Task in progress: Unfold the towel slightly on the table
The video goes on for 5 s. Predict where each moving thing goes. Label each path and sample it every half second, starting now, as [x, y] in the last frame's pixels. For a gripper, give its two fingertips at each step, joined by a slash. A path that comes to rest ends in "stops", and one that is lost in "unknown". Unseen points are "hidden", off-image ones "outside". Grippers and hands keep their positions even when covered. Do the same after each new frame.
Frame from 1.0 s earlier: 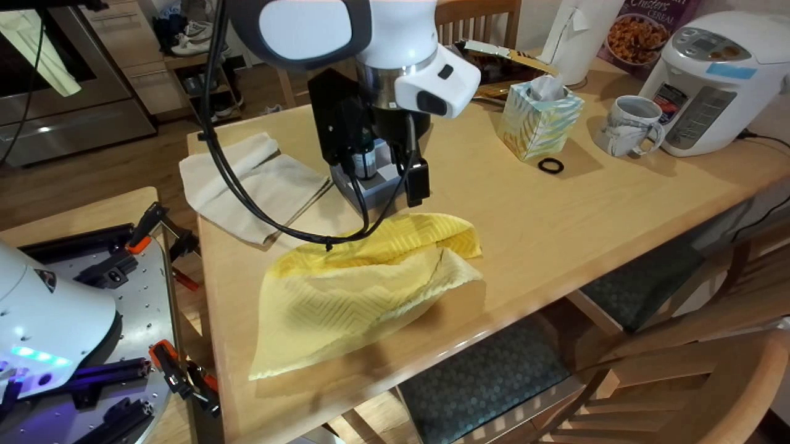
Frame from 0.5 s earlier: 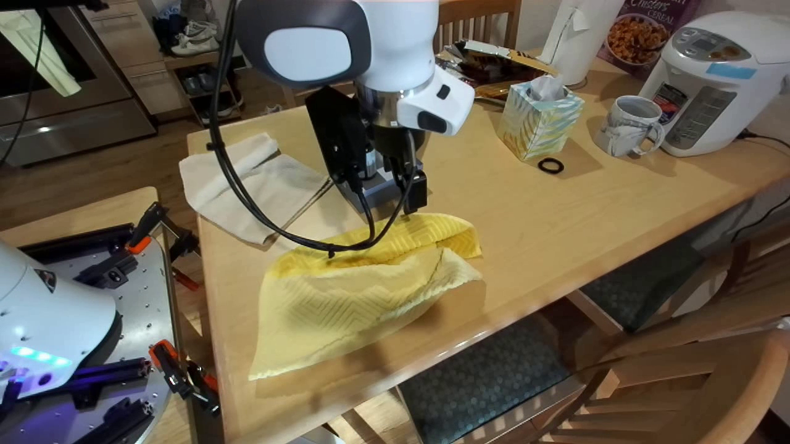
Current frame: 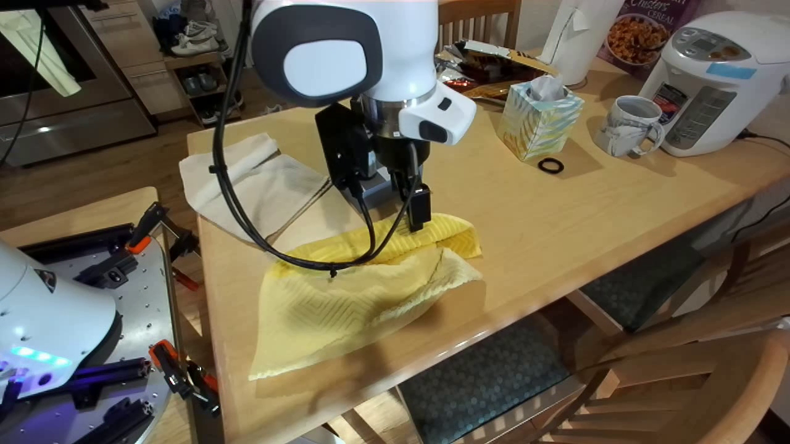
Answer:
yellow towel: [354, 287] [354, 287] [354, 287] [354, 287] [356, 285] [363, 271] stops
gripper: [415, 228]/[399, 192] [413, 233]/[400, 199] [415, 230]/[408, 211] [414, 223]/[413, 221] [416, 223]/[416, 223] [415, 182]/[415, 181] [397, 179]/[397, 179] [384, 210]/[381, 202] [377, 217]/[370, 194] [370, 178]/[345, 147] [321, 156]/[283, 122]

